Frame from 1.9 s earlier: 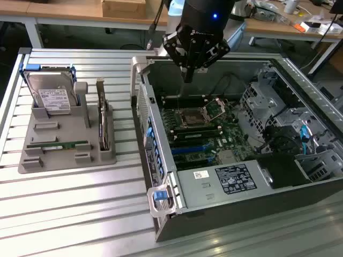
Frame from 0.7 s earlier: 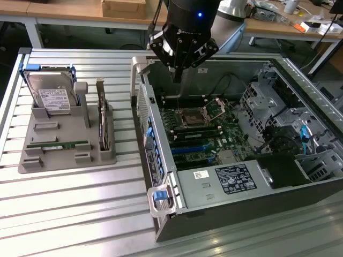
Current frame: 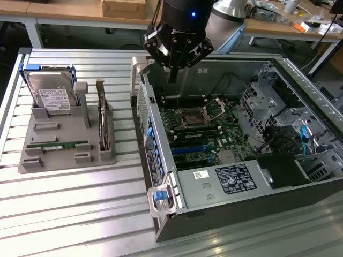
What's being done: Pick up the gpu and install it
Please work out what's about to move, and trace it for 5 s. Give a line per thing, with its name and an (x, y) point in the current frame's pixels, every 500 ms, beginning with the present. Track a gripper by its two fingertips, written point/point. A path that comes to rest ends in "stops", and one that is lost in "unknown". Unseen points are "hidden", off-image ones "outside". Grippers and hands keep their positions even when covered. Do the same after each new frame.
gripper: (172, 82)/(172, 82) (171, 82)/(170, 82) (169, 82)/(169, 82) (167, 82)/(167, 82) (165, 82)/(165, 82) (164, 82)/(164, 82) (163, 82)/(162, 82) (160, 82)/(160, 82) (157, 82)/(157, 82) (153, 82)/(153, 82) (149, 82)/(149, 82)

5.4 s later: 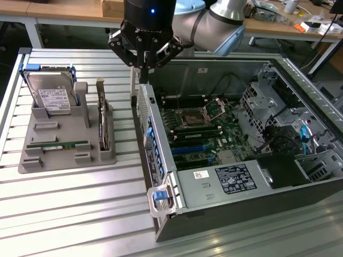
gripper: (145, 82)/(144, 82) (138, 82)/(138, 82) (134, 82)/(134, 82) (128, 83)/(127, 83) (120, 83)/(120, 83) (120, 83)/(119, 83) (120, 83)/(119, 83) (120, 83)/(119, 83) (126, 83)/(112, 83) stops

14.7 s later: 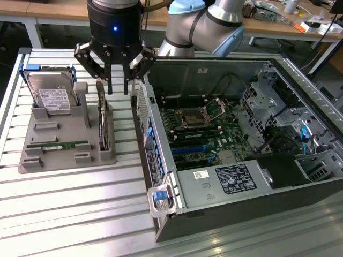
gripper: (126, 93)/(112, 93) (126, 93)/(112, 93) (126, 94)/(112, 94) (126, 95)/(112, 95) (126, 96)/(112, 96) (125, 97)/(112, 97) (125, 98)/(112, 98) stops

